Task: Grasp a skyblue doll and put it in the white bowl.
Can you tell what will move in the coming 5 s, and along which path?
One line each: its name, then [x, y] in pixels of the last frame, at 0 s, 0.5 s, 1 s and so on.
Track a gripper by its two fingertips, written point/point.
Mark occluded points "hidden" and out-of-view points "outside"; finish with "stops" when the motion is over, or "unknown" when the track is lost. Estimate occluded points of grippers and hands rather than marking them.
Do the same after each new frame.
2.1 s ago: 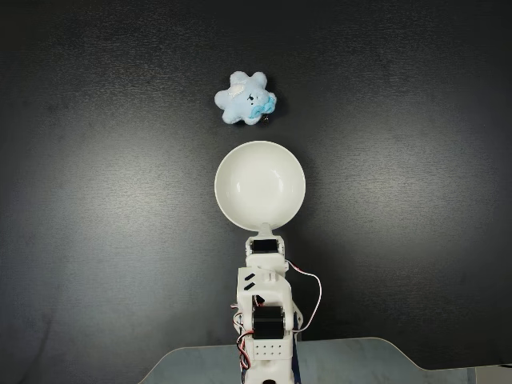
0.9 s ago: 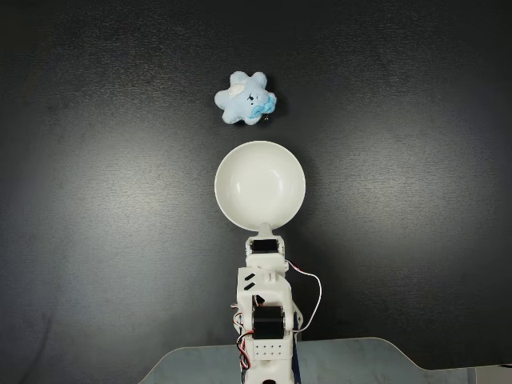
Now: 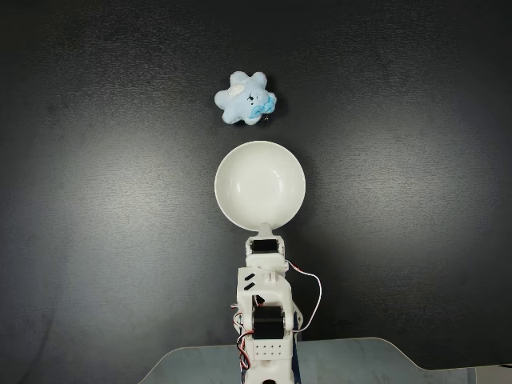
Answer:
white robot gripper: [265, 224]/[265, 228] [265, 223]/[265, 227] [265, 201]/[265, 205] [264, 175]/[265, 179] [271, 115]/[271, 120] [265, 96]/[270, 108] [259, 77]/[268, 96] [254, 58]/[266, 84] [242, 77]/[262, 103] [230, 95]/[258, 122] [219, 107]/[256, 136]

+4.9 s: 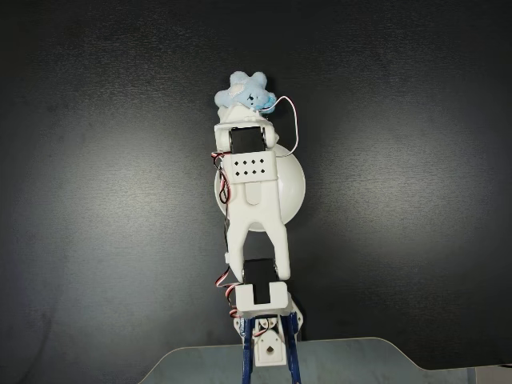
sky-blue plush doll: [246, 98] [246, 98] [246, 98] [246, 98] [246, 98] [246, 99] [248, 99] [262, 96] [273, 81] [281, 104] [272, 137]
white robot gripper: [220, 110]/[255, 138] [214, 95]/[260, 128] [207, 80]/[265, 118] [213, 83]/[267, 118] [214, 88]/[268, 120] [215, 89]/[268, 120] [222, 86]/[270, 115] [256, 93]/[274, 108] [271, 78]/[279, 90] [280, 98]/[285, 110] [272, 130]/[276, 142]

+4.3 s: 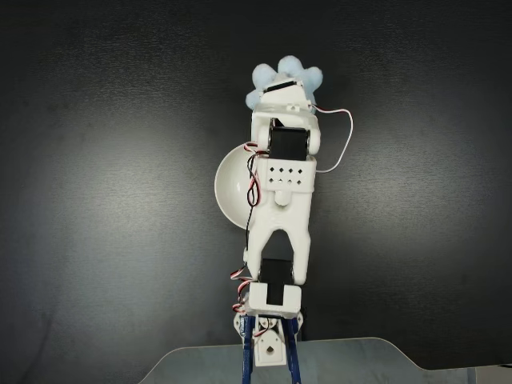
sky-blue plush doll: [284, 91] [275, 124] [267, 157] [259, 178] [258, 182] [258, 186] stops
white robot gripper: [284, 85]/[288, 97] [275, 117]/[279, 129] [266, 150]/[271, 162] [255, 164]/[264, 188] [248, 145]/[263, 188] [244, 161]/[265, 196] [256, 203]/[267, 216] [265, 224]/[267, 226] stops

